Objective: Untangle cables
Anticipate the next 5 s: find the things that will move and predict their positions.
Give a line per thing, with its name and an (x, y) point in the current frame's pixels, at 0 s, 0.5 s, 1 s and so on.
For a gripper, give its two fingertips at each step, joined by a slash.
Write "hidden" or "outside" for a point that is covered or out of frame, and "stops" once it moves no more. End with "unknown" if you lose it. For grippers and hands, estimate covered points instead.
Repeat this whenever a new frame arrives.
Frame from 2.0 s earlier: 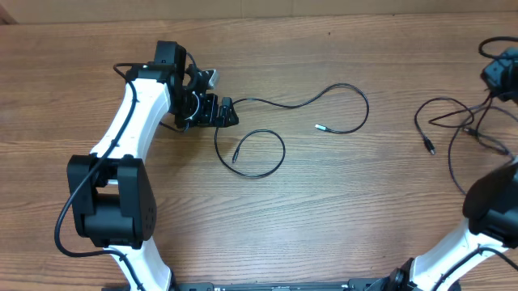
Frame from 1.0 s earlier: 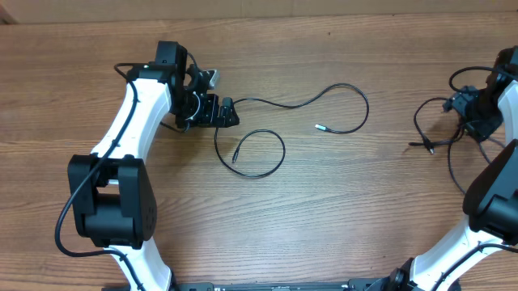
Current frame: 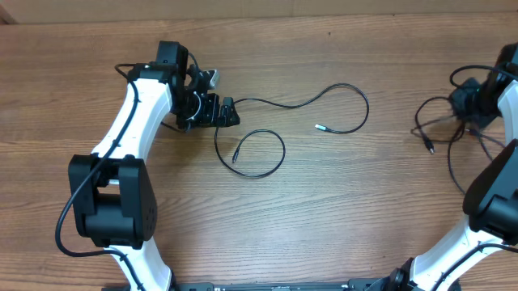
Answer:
robot's left gripper: (208, 124)/(239, 121) (208, 124)/(239, 121) (208, 124)/(239, 121) (210, 123)/(241, 121) (209, 123)/(241, 120) (213, 120)/(240, 116) (211, 117)/(246, 114) (206, 98)/(241, 96) (205, 108)/(239, 107) (215, 112)/(230, 111) (220, 107)/(235, 107)
robot's right gripper: (457, 106)/(458, 106) (456, 106)/(456, 106) (449, 116)/(451, 117) (475, 126)/(480, 131) (469, 103)/(489, 129) (447, 91)/(469, 121) (406, 80)/(431, 105) stops

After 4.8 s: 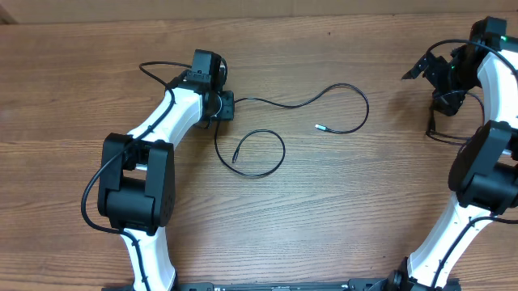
black cable with silver plug: (287, 128) (287, 128) (290, 127) (292, 126) (293, 126) (293, 126) (286, 124) (277, 121) (271, 116) (272, 102) (274, 106)
robot's left gripper: (216, 110)/(231, 109) (227, 106)/(240, 107) (230, 105)/(239, 106) (235, 105)/(235, 105) (234, 110)/(236, 110) (222, 100)/(248, 110) (234, 113)/(234, 113) (230, 101)/(230, 101) (228, 106)/(229, 106) (246, 67)/(246, 67) (263, 65)/(263, 65)
robot's right gripper: (405, 80)/(431, 105) (405, 80)/(431, 105) (405, 80)/(431, 105) (405, 80)/(431, 105) (405, 80)/(431, 105) (405, 80)/(431, 105) (405, 80)/(431, 105) (405, 80)/(431, 105) (405, 79)/(431, 105) (387, 85)/(412, 110) (331, 86)/(359, 104)

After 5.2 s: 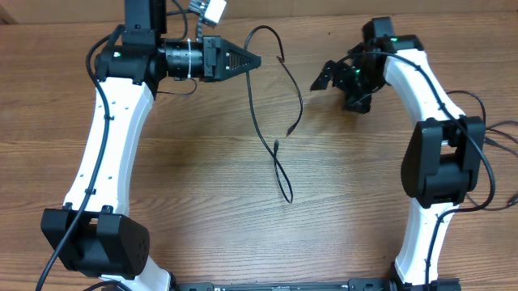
black cable with silver plug: (274, 112) (269, 113) (268, 114) (269, 114) (269, 115) (268, 115) (262, 114) (260, 118) (255, 122) (246, 125) (238, 134)
robot's left gripper: (257, 60)/(257, 60) (256, 62)/(256, 62) (256, 62)/(256, 62) (256, 62)/(256, 62) (256, 62)/(256, 62) (256, 62)/(256, 62) (255, 62)/(255, 62) (249, 64)/(249, 63) (219, 68)/(219, 68) (210, 85)/(210, 85) (206, 109)/(210, 107)
robot's right gripper: (313, 90)/(342, 106) (287, 83)/(309, 91) (269, 69)/(301, 75) (272, 81)/(301, 86) (272, 86)/(294, 88) (274, 82)/(288, 83) (273, 93)/(273, 93) (267, 116)/(267, 116) (267, 147)/(267, 147) (271, 159)/(271, 159) (268, 164)/(268, 164)

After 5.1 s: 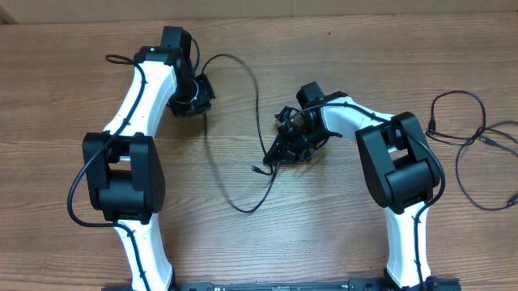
black cable with silver plug: (237, 135) (236, 143) (231, 145) (225, 147) (222, 149) (222, 149) (222, 149) (224, 147) (226, 146) (225, 147) (218, 153)
robot's left gripper: (204, 111)/(208, 108) (186, 117)/(215, 104) (205, 101)/(232, 84) (188, 100)/(219, 82) (158, 111)/(191, 93) (128, 119)/(156, 94) (133, 118)/(162, 94) stops
robot's right gripper: (268, 165)/(268, 165) (271, 160)/(271, 160) (253, 171)/(259, 170) (243, 165)/(247, 165) (210, 165)/(236, 155) (187, 207)/(211, 178) (195, 201)/(218, 172) (203, 180)/(227, 152) (212, 170)/(236, 144) (233, 162)/(242, 154) (212, 176)/(212, 176)

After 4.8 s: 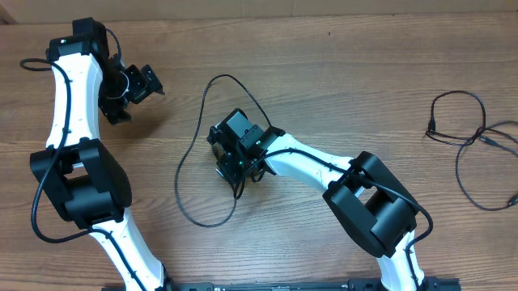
black cable with silver plug: (222, 150) (214, 157) (211, 162) (208, 167) (207, 167) (206, 167) (223, 141) (258, 120) (285, 116) stops
robot's right gripper: (225, 171)/(225, 171) (201, 184)/(201, 184) (187, 210)/(187, 210) (191, 215)/(197, 204) (191, 224)/(199, 197) (195, 214)/(195, 209) (207, 182)/(207, 182) (232, 149)/(232, 149) (242, 148)/(246, 145) (247, 159)/(262, 140) (250, 150)/(262, 128)

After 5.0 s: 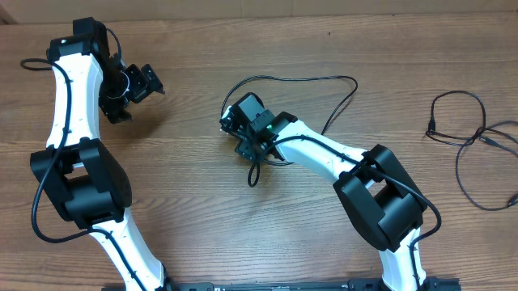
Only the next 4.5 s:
black cable with silver plug: (285, 116) (287, 116) (287, 116) (284, 108) (281, 104) (278, 101) (275, 99) (271, 103) (268, 108) (265, 112)
robot's right gripper: (250, 150)/(262, 128) (260, 147)/(268, 133) (268, 165)/(277, 148) (264, 142)/(264, 142) (233, 99)/(233, 99) (220, 103)/(232, 97) (222, 115)/(241, 105) (230, 132)/(237, 128) (229, 138)/(236, 134) (225, 144)/(225, 143)

